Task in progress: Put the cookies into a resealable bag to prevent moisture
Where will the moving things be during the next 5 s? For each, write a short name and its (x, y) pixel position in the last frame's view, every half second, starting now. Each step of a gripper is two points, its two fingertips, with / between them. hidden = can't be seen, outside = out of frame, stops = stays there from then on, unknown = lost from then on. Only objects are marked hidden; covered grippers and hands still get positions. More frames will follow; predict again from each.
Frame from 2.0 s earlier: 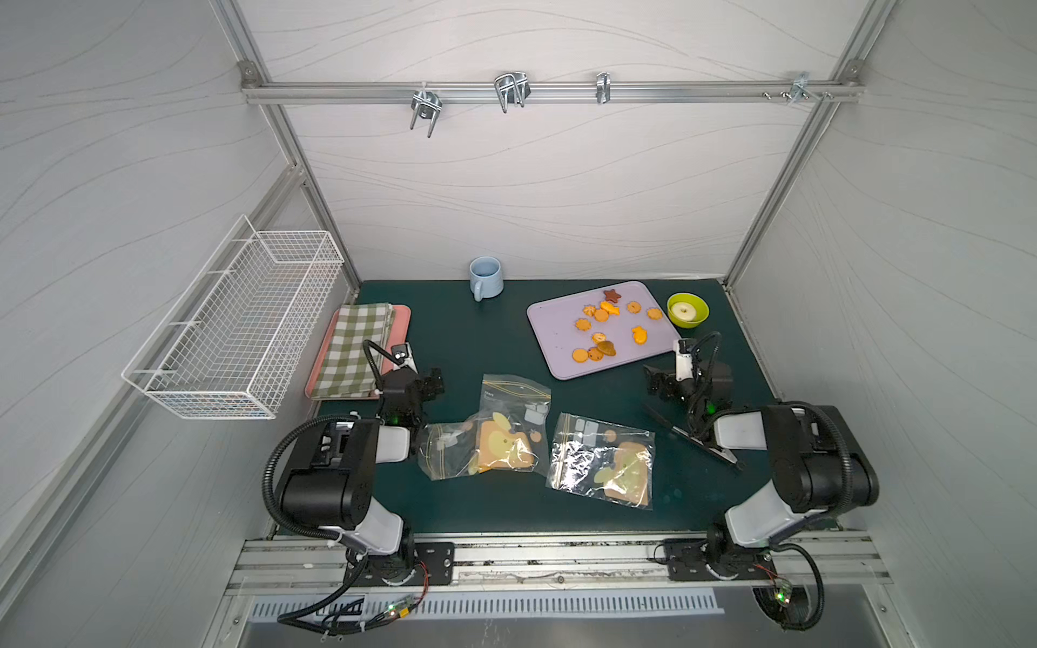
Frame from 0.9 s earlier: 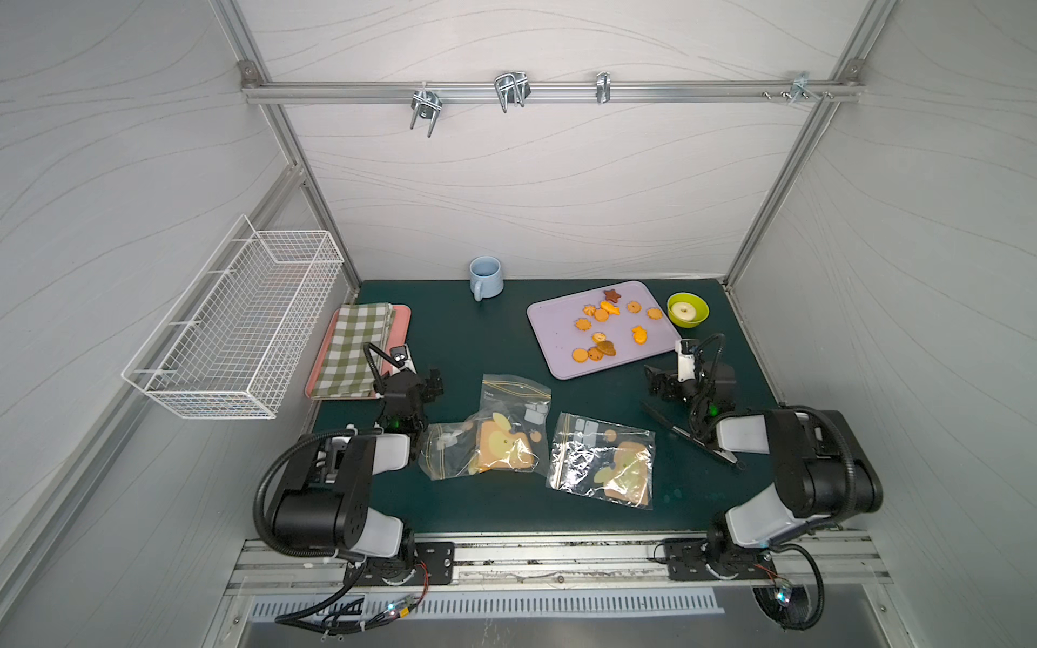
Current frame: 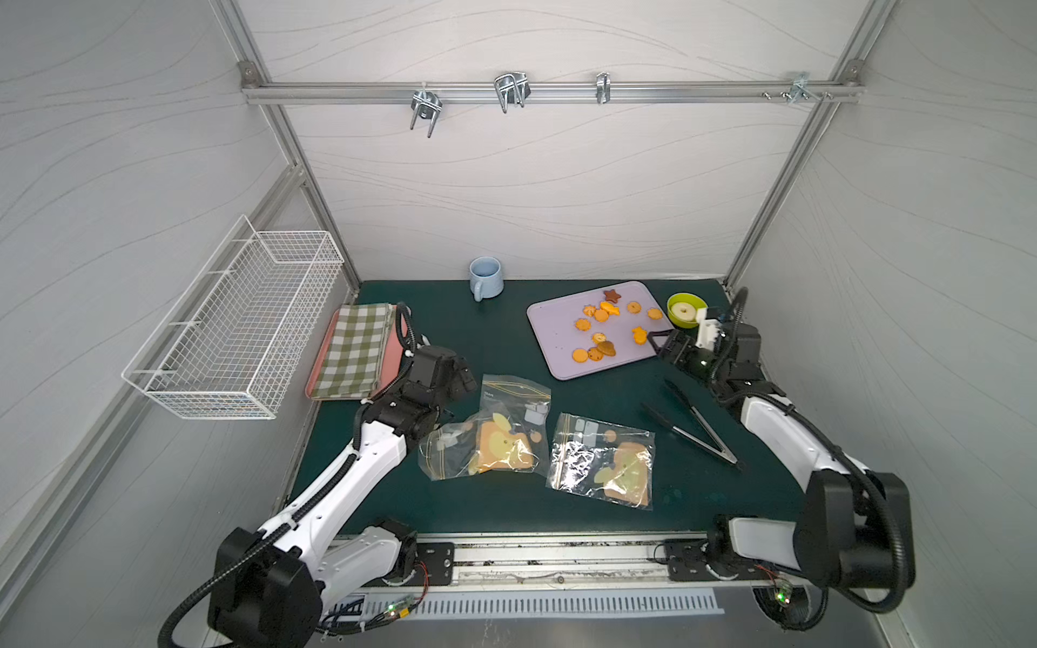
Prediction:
clear resealable bag with yellow print: (601, 460) (601, 460) (601, 460) (601, 460) (603, 458) (605, 455) (607, 453) (610, 432) (612, 426) (615, 422) (618, 420)
robot's left gripper: (425, 383)/(464, 367) (467, 395)/(505, 389) (522, 421)/(549, 422) (451, 414)/(476, 401) (446, 423)/(471, 409) (446, 423)/(471, 410) (449, 424)/(474, 411) (530, 411)/(559, 414) (562, 409)/(587, 412) (574, 402)/(580, 403) (568, 397)/(585, 399)
robot's right gripper: (652, 336)/(674, 349) (574, 377)/(597, 376) (609, 423)/(639, 420) (555, 426)/(584, 415) (552, 431)/(577, 418) (563, 433)/(571, 429) (576, 425)/(576, 425) (592, 398)/(592, 398) (605, 387)/(605, 387) (617, 387)/(617, 387) (617, 385)/(617, 386)

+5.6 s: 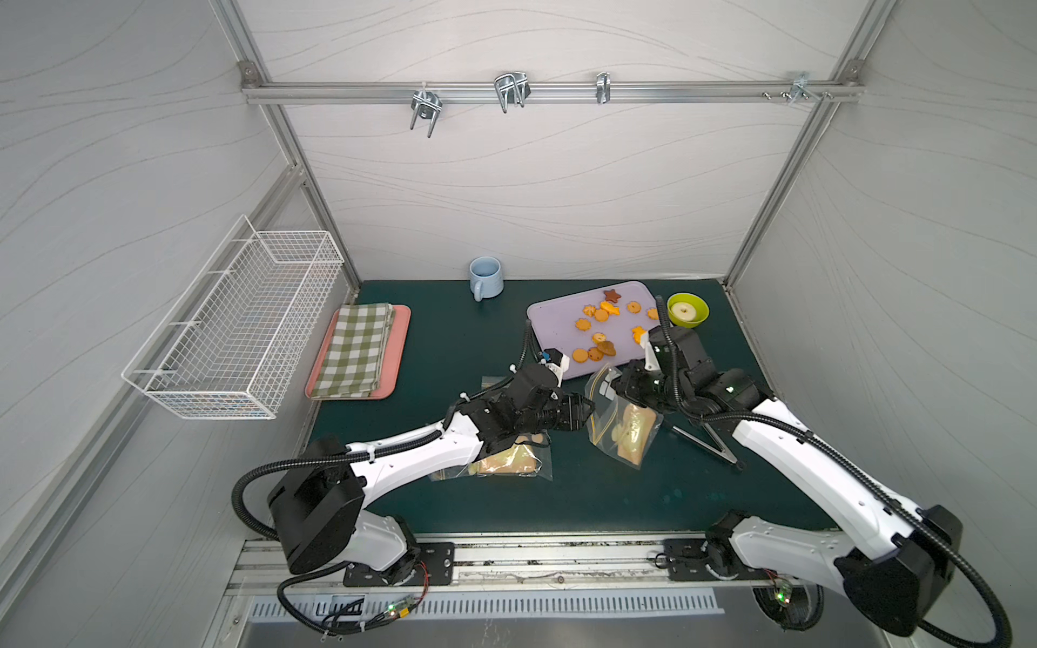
clear resealable bag with yellow print: (622, 418) (619, 424) (590, 403) (546, 365) (501, 327) (491, 335) (490, 341) (492, 348) (489, 352) stops
black-tipped metal tongs: (693, 428) (693, 428) (693, 428) (693, 428) (693, 428) (693, 428) (682, 425) (671, 429) (666, 425) (656, 418) (653, 416)
robot's left gripper: (574, 402)/(594, 404) (577, 403)/(594, 404) (587, 402)/(587, 402) (549, 341)/(549, 341) (477, 314)/(477, 314) (471, 320)/(471, 319) (472, 325)/(472, 325) (471, 331)/(472, 331) stops
robot's right gripper: (614, 382)/(614, 382) (612, 387)/(613, 387) (614, 387)/(615, 387) (662, 372)/(684, 381) (692, 407)/(713, 419) (696, 416)/(721, 428) (685, 427)/(694, 430) (661, 434)/(697, 447) (654, 435)/(680, 441) (648, 422)/(672, 428) (644, 421)/(669, 428)

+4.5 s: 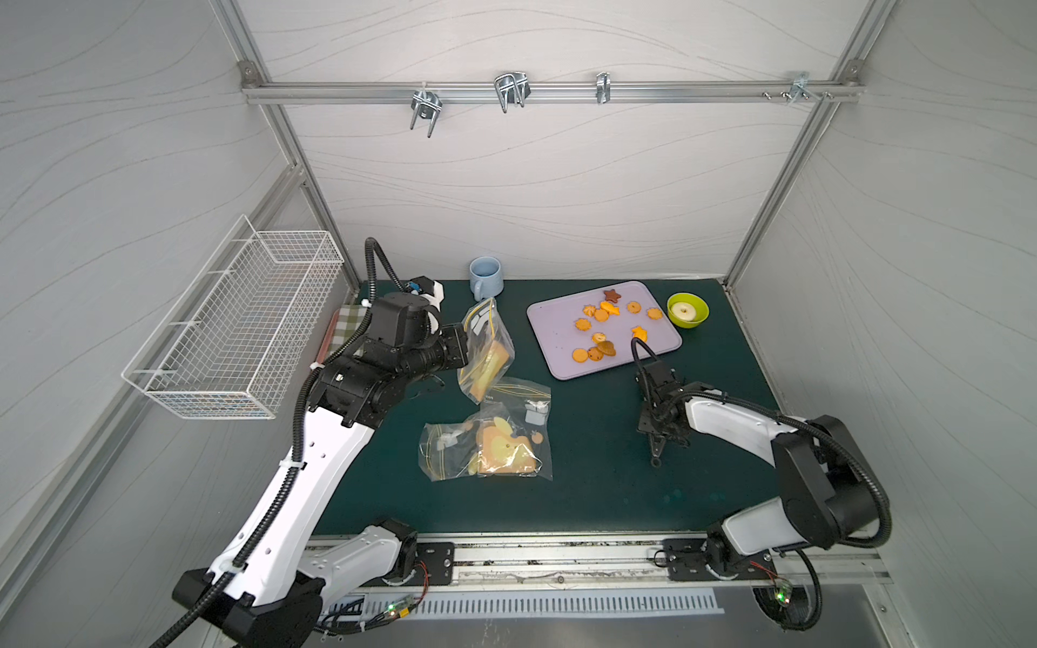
clear resealable bag with yellow print: (484, 352) (483, 350) (484, 350) (481, 348) (465, 345) (467, 343) (463, 342) (455, 340) (433, 333) (413, 333) (427, 348)
black-tipped metal tongs: (656, 418) (653, 416) (650, 415) (645, 382) (587, 352) (585, 363) (556, 366) (538, 363) (558, 351) (614, 354) (625, 365)
lavender tray: (603, 329) (603, 329) (603, 329) (603, 329) (603, 329) (603, 329) (579, 334) (560, 336) (551, 335) stops
orange fish-shaped cookie: (640, 335) (640, 335) (640, 335) (640, 335) (640, 335) (640, 335) hidden hidden hidden (583, 348) (583, 348)
brown heart-shaped cookie: (606, 347) (606, 347) (606, 347) (606, 347) hidden hidden hidden hidden hidden (544, 355) (544, 355)
round orange cookie: (601, 314) (601, 314) (601, 314) (601, 314) hidden hidden hidden hidden hidden (551, 322) (551, 322)
orange fish-shaped cookie: (609, 308) (609, 308) (609, 308) (609, 308) (609, 308) (609, 308) (590, 314) (578, 318) hidden (564, 318) (564, 318)
brown star cookie: (611, 295) (611, 295) (611, 295) (611, 295) (611, 295) (611, 295) (594, 301) (583, 305) hidden (570, 305) (570, 305)
round orange cookie: (580, 355) (580, 355) (580, 355) (580, 355) hidden hidden hidden hidden (515, 358) stops
round orange cookie: (595, 353) (595, 353) (595, 353) (595, 353) hidden hidden hidden hidden (531, 360) stops
round orange cookie: (583, 324) (583, 324) (583, 324) (583, 324) (583, 324) hidden hidden hidden (530, 329) stops
round orange cookie: (590, 309) (590, 309) (590, 309) (590, 309) (590, 309) (590, 309) hidden hidden hidden (543, 316) (543, 316)
round orange cookie: (598, 337) (598, 337) (598, 337) (598, 337) hidden hidden hidden hidden (541, 343) stops
round orange cookie: (634, 306) (634, 306) (634, 306) (634, 306) (634, 306) (634, 306) (614, 313) (603, 318) hidden (588, 321) (588, 321)
round orange cookie: (655, 314) (655, 314) (655, 314) (655, 314) (655, 314) (655, 314) (635, 322) (624, 327) hidden (606, 330) (606, 330)
robot's left gripper: (464, 335)/(464, 335) (464, 335)/(464, 335) (462, 335)/(462, 334) (458, 333)/(459, 333) (447, 330)/(448, 330) (445, 329)/(445, 329) (443, 328)/(443, 328) (439, 328)/(440, 328) (416, 312)/(417, 311) (406, 305)/(406, 305) (447, 329)/(447, 329)
robot's right gripper: (648, 422)/(672, 428) (644, 421)/(669, 428) (647, 424)/(666, 429) (638, 396)/(654, 396) (582, 363)/(591, 360) (576, 371)/(584, 368) (559, 378)/(566, 375) (516, 374)/(523, 372) (558, 355)/(565, 353) (627, 369)/(636, 368) (620, 379)/(629, 377)

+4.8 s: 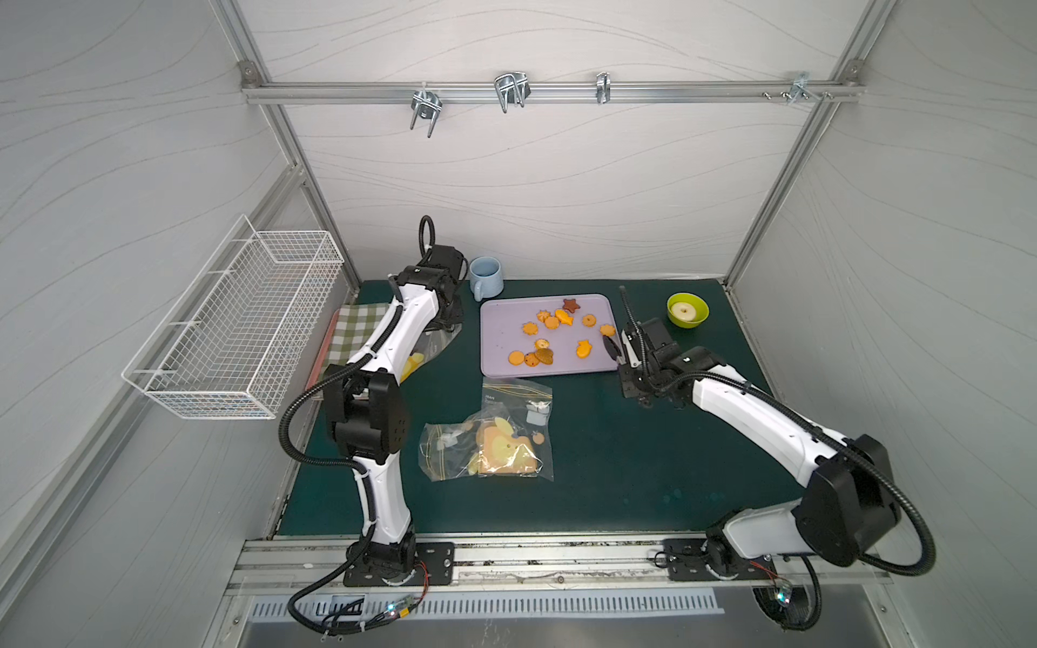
clear resealable bag with yellow print: (425, 347) (432, 349) (435, 350) (437, 350) (438, 350) (444, 348) (452, 348) stops
black-tipped metal tongs: (629, 364) (621, 366) (611, 365) (603, 365) (603, 366) (606, 364) (599, 350) (550, 344) (527, 342) (535, 342) (550, 346)
orange fish-shaped cookie: (583, 348) (583, 348) (583, 348) (583, 348) (583, 348) (587, 347) (577, 330) (521, 326) (492, 328) (489, 340) (488, 349)
robot's left gripper: (437, 324)/(437, 324) (451, 330)/(452, 330) (454, 329)/(455, 329) (456, 329)/(456, 329) (458, 329)/(458, 328) (462, 327)/(463, 327) (470, 326)/(471, 326) stops
robot's right gripper: (626, 379)/(635, 377) (615, 379)/(623, 377) (609, 379)/(624, 374) (599, 379)/(616, 373) (598, 380)/(613, 373) (606, 376)/(617, 371) (600, 364)/(612, 361) (544, 340)/(555, 335) (532, 353)/(542, 348) (529, 354)/(543, 346) (559, 353)/(572, 347)

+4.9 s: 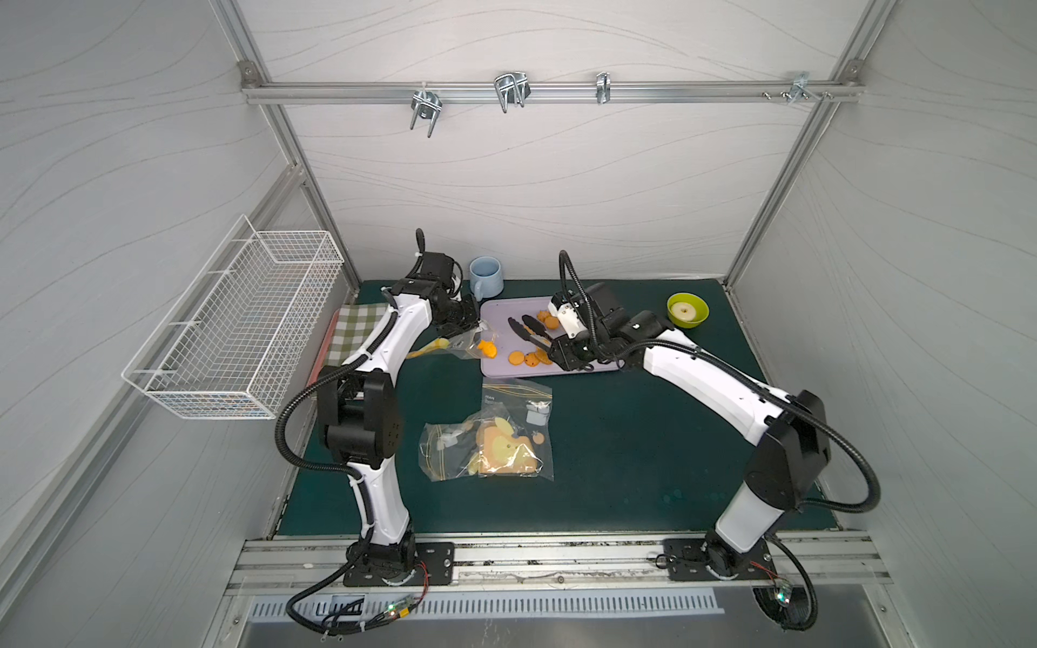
clear resealable bag with yellow print: (452, 343) (454, 343) (452, 339) (460, 348) (459, 345) (458, 340) (457, 337) (457, 337) (459, 339) (466, 341) (473, 343)
black-tipped metal tongs: (549, 342) (554, 363) (531, 364) (541, 363) (583, 348) (574, 358) (570, 364) (575, 357) (569, 340) (549, 337) (533, 339)
orange fish-shaped cookie: (488, 348) (489, 352) (483, 347) (476, 353) (472, 345) (458, 349) (450, 352) (449, 352) (450, 352) (460, 353) (467, 353)
brown heart-shaped cookie: (544, 355) hidden hidden hidden (544, 355) (544, 355) (545, 354) (550, 345) (543, 322) (520, 320) (502, 324)
robot's left gripper: (478, 325)/(478, 325) (479, 326)/(479, 325) (480, 323)/(481, 323) (480, 322)/(480, 322) (470, 315)/(470, 315) (460, 308)/(460, 308) (455, 307)/(455, 307) (457, 305)/(458, 305) (468, 308)/(468, 307) (487, 313)/(487, 313) (489, 312)/(489, 311)
robot's right gripper: (550, 354)/(563, 348) (550, 373)/(562, 369) (529, 375)/(539, 373) (536, 374)/(546, 373) (581, 361)/(593, 359) (577, 376)/(593, 371) (569, 377)/(585, 370) (574, 377)/(587, 371) (573, 352)/(586, 348) (558, 343)/(570, 339) (538, 350)/(550, 347)

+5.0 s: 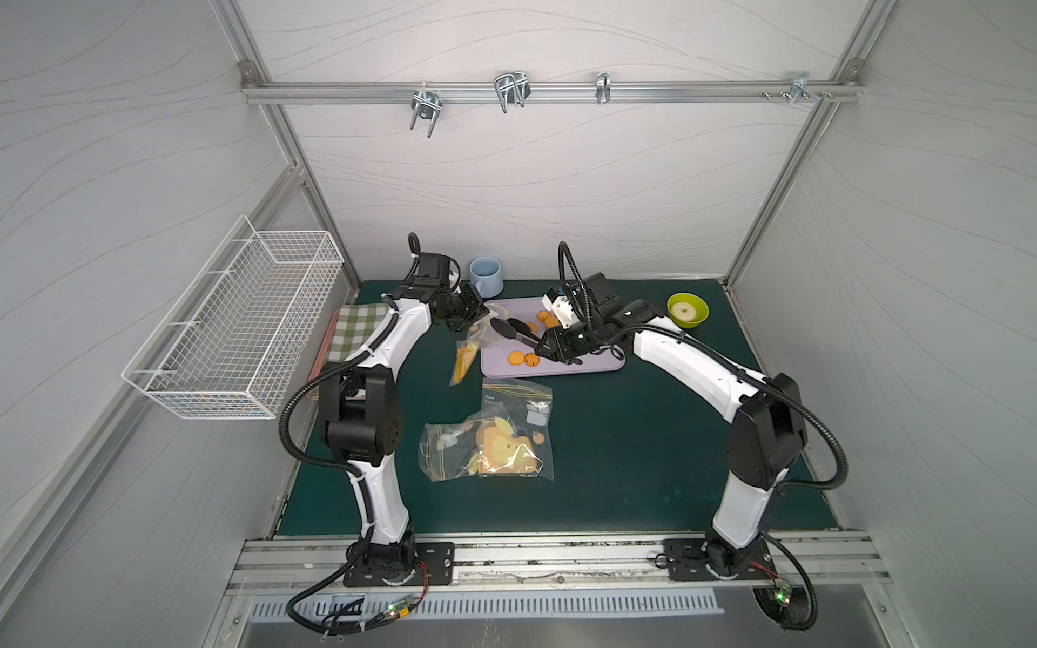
black-tipped metal tongs: (533, 339) (541, 343) (561, 345) (572, 345) (568, 341) (565, 339) (561, 328) (541, 334) (537, 338) (539, 339) (552, 343)
brown heart-shaped cookie: (502, 324) (477, 342) (471, 346) stops
round orange cookie: (551, 322) (551, 322) (551, 322) (551, 322) (551, 322) (552, 324) (539, 310) (512, 317) (491, 330) (474, 343) (471, 346)
robot's right gripper: (538, 350)/(550, 347) (537, 352)/(552, 348) (585, 344)/(601, 341) (573, 352)/(589, 348) (566, 348)/(581, 343) (566, 348)/(577, 344) (572, 336)/(584, 332) (545, 351)/(555, 346) (536, 347)/(547, 341) (540, 351)/(553, 344) (573, 349)/(588, 343)

